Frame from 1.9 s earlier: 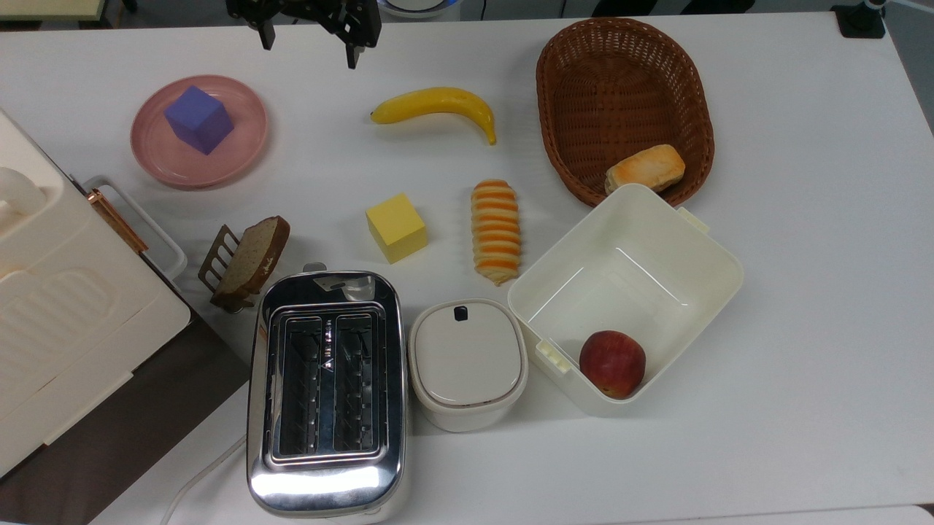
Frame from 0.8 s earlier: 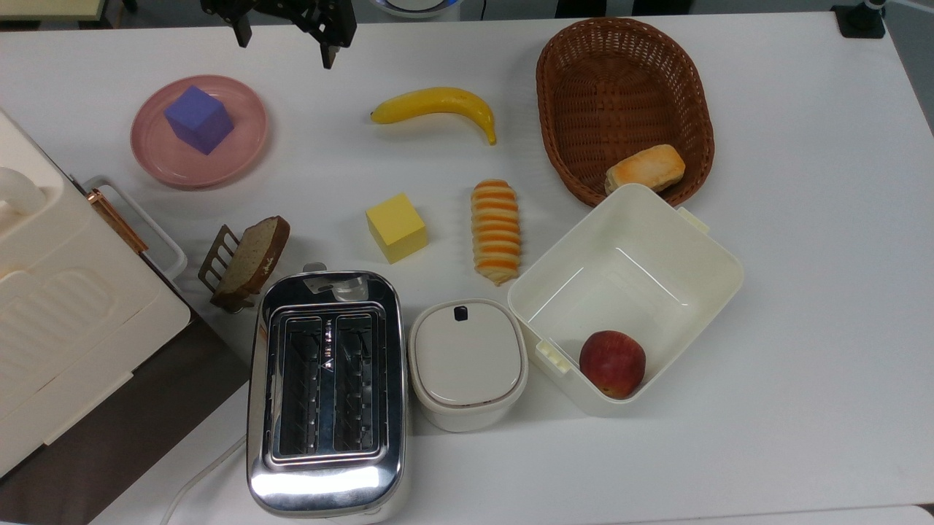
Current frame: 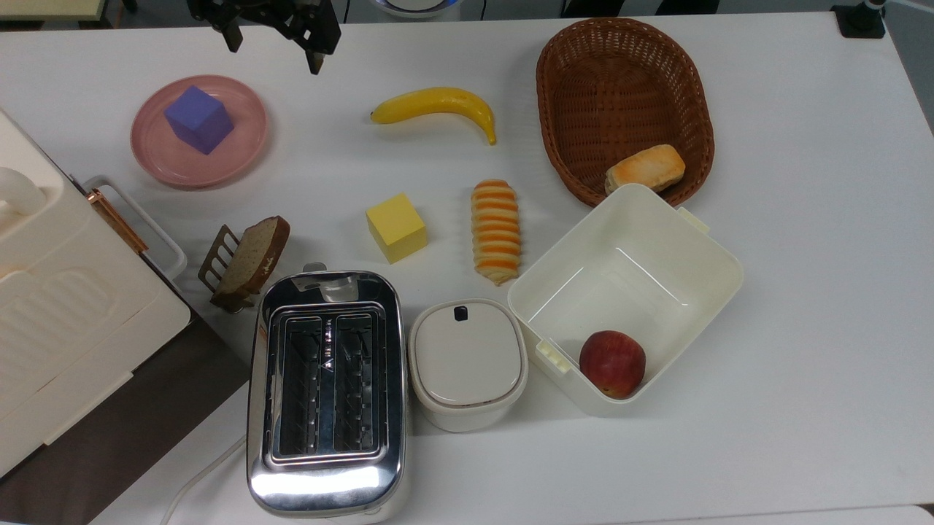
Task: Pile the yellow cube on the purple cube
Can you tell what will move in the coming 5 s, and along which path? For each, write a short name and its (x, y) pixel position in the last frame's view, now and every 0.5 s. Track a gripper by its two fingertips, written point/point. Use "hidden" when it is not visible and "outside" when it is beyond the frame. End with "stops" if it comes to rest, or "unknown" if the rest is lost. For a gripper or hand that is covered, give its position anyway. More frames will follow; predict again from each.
yellow cube: (397, 229) (397, 229) (397, 229) (397, 229) (397, 229) (397, 229) (397, 229) (397, 229) (399, 228) (354, 183) (259, 98)
gripper: (239, 48)/(313, 68) (272, 69)/(345, 84) (308, 130)/(380, 123) (326, 174)/(391, 155) (338, 207)/(400, 190) (349, 211)/(409, 195) (357, 215)/(416, 199) (358, 232)/(418, 218) (388, 236)/(425, 228) (334, 215)/(375, 215) (226, 84)/(271, 96)

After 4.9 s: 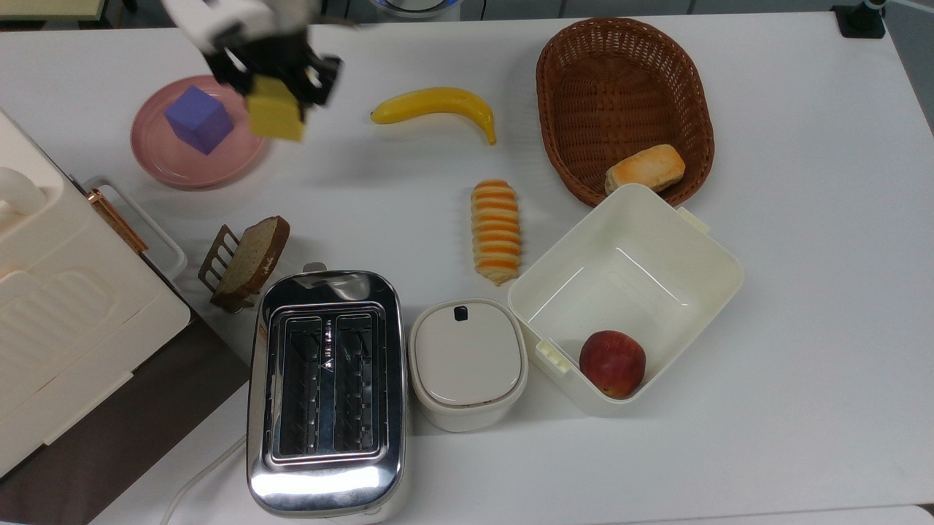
yellow cube: (277, 106) (213, 76) (183, 67) (177, 75) (180, 84) (179, 84) (181, 90) stops
gripper: (254, 107)/(299, 117) (189, 70)/(230, 86) (143, 48)/(179, 66) (156, 75)/(191, 91) (156, 79)/(189, 96) (156, 81)/(189, 98) (159, 87)/(192, 104) (158, 88)/(191, 105) (161, 92)/(193, 109) (149, 84)/(203, 112) (137, 50)/(200, 78)

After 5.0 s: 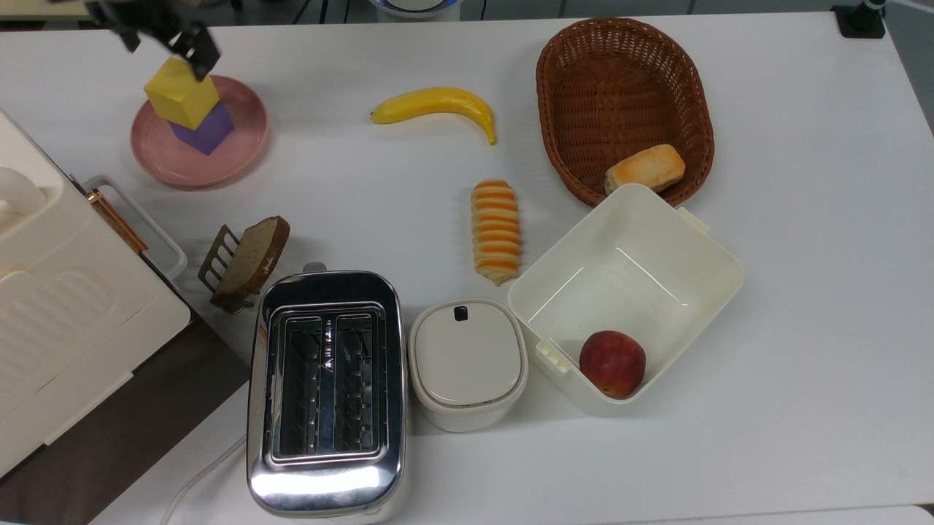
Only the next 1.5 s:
gripper: (139, 48)/(202, 75) (237, 55)/(310, 79) (247, 57)/(317, 80) (246, 57)/(318, 75)

